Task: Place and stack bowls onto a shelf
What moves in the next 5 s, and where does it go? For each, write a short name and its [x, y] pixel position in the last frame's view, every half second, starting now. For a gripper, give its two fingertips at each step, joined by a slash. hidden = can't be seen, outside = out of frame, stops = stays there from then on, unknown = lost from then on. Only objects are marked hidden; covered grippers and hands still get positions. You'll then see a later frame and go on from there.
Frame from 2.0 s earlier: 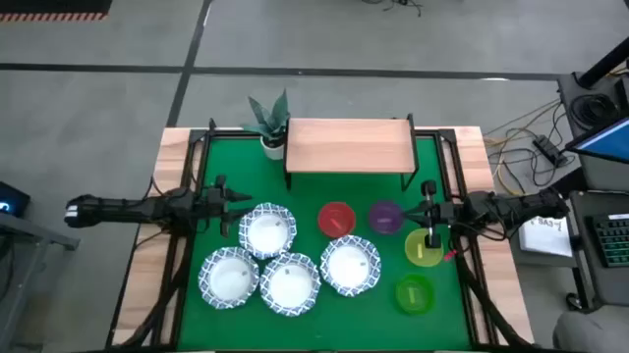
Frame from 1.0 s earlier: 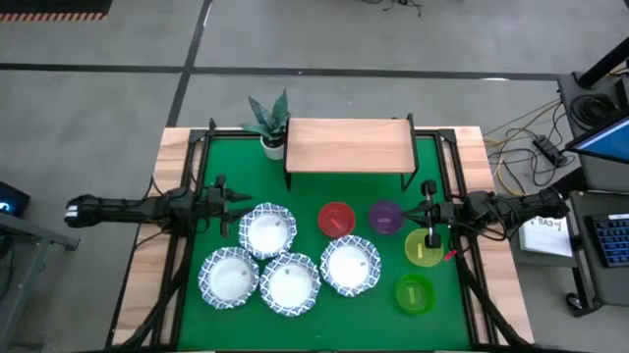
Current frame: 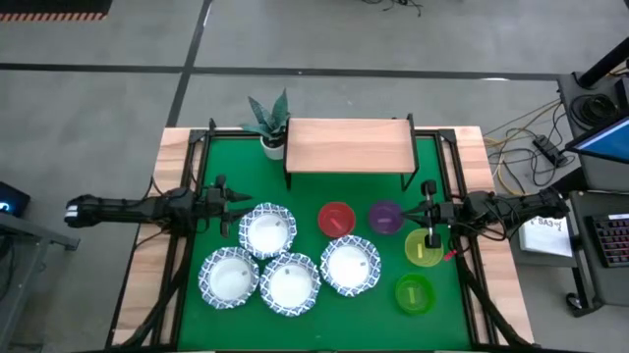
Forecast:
robot's left gripper: [253, 199]/[254, 208] [253, 199]/[254, 208] [253, 199]/[254, 208] [253, 199]/[254, 208] [253, 196]/[254, 205] [246, 185]/[245, 192] [236, 171]/[236, 178] [228, 173]/[225, 181] [236, 172]/[233, 181] [265, 180]/[266, 190] [271, 177]/[273, 187]
robot's right gripper: [397, 217]/[397, 217] [397, 217]/[397, 217] [397, 217]/[397, 217] [397, 217]/[397, 217] [397, 217]/[397, 217] [400, 207]/[400, 207] [390, 200]/[390, 200] [381, 197]/[381, 197] [370, 198]/[370, 198] [375, 218]/[375, 218] [359, 224]/[359, 224]

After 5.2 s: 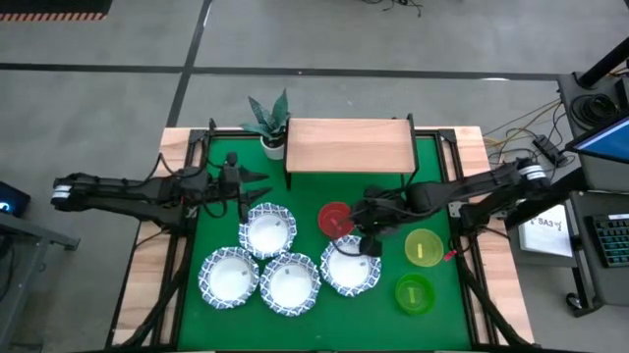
blue-patterned white paper bowl: [351, 266] [351, 266] [351, 265] [353, 267] [354, 272] [340, 216] [330, 151] [326, 142] [322, 140] stops
robot's right gripper: [353, 227]/[354, 226] [359, 250]/[359, 240] [356, 243]/[357, 235] [356, 239]/[356, 238] [356, 247]/[356, 247] [349, 182]/[349, 181] [352, 130]/[352, 130] [344, 127]/[344, 127] [338, 125]/[343, 120] [360, 133]/[362, 130] [338, 162]/[339, 162]

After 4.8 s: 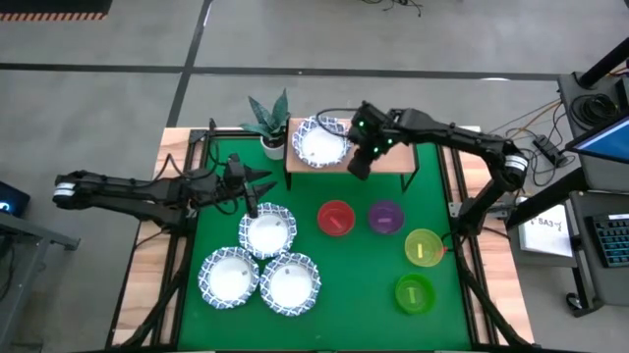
blue-patterned white paper bowl: [321, 141] [313, 131] stops
red plastic bowl: [336, 218] [336, 218] [336, 218] [336, 218] [336, 218] [336, 218] [335, 220] [345, 203] [374, 158] [384, 138] [381, 137]
robot's right gripper: [352, 161]/[352, 161] [336, 154]/[336, 154] [339, 195]/[339, 195] [339, 227]/[339, 224] [334, 240]/[333, 228] [332, 239]/[332, 232] [334, 238]/[334, 238] [341, 234]/[341, 234] [379, 165]/[379, 165] [375, 155]/[375, 155] [371, 154]/[371, 154]

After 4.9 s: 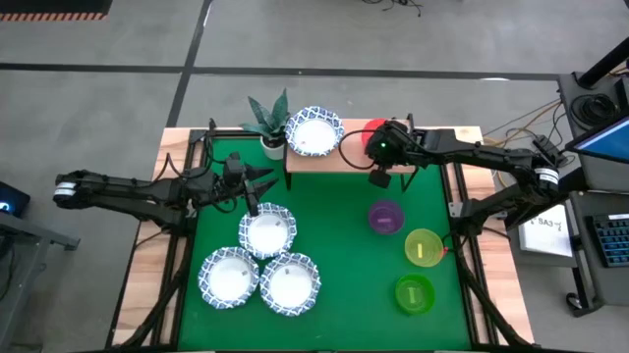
robot's left gripper: [274, 170]/[278, 178] [274, 170]/[278, 178] [274, 170]/[278, 178] [288, 195]/[291, 202] [294, 230]/[298, 237] [293, 257]/[296, 266] [285, 265]/[290, 273] [276, 256]/[283, 261] [290, 236]/[296, 241] [290, 240]/[297, 245] [292, 242]/[295, 244]
robot's right gripper: [372, 154]/[372, 154] [370, 154]/[371, 151] [370, 152]/[372, 147] [359, 165]/[359, 161] [360, 178]/[360, 174] [361, 179]/[361, 176] [361, 183]/[361, 180] [364, 188]/[363, 185] [370, 192]/[370, 188] stops

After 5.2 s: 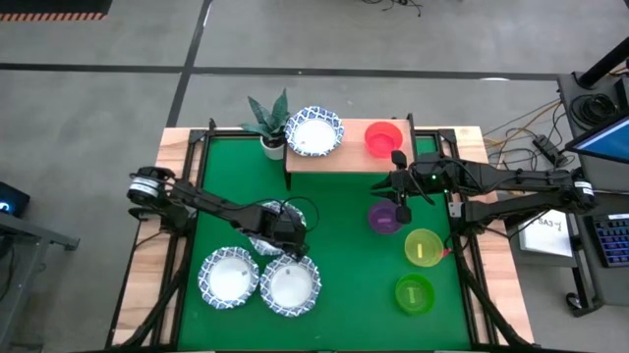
blue-patterned white paper bowl: [276, 228] [288, 221] [314, 188] [314, 139] [312, 121] [313, 125] [314, 127] [316, 125] [316, 127] [313, 135] [314, 135]
robot's left gripper: [293, 244]/[294, 244] [294, 241]/[294, 241] [313, 218]/[313, 218] [310, 160]/[310, 160] [312, 138]/[312, 138] [316, 144]/[316, 145] [311, 137]/[312, 144] [310, 131]/[311, 140] [305, 137]/[307, 144] [311, 140]/[313, 145] [284, 124]/[286, 129]

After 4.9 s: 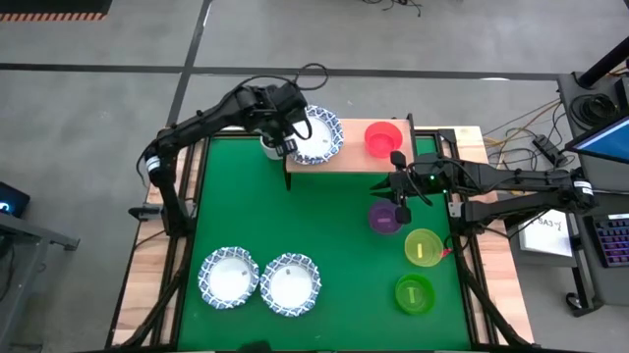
purple plastic bowl: [385, 217] [385, 217] [385, 217] [385, 217] [385, 217] [385, 217] [385, 217] [385, 217] [381, 215] [362, 199] [337, 174]
robot's left gripper: [286, 122]/[288, 128] [285, 134]/[287, 139] [293, 139]/[295, 144] [302, 135]/[304, 140] [303, 172]/[304, 178] [292, 197]/[292, 204] [283, 192]/[284, 199] stops
robot's right gripper: [370, 193]/[370, 190] [370, 193]/[370, 190] [370, 193]/[370, 190] [370, 194]/[370, 191] [370, 197]/[370, 195] [362, 212]/[362, 210] [369, 220]/[370, 218] [367, 227]/[373, 221] [369, 225]/[371, 223] [355, 233]/[355, 233] [327, 205]/[327, 204]

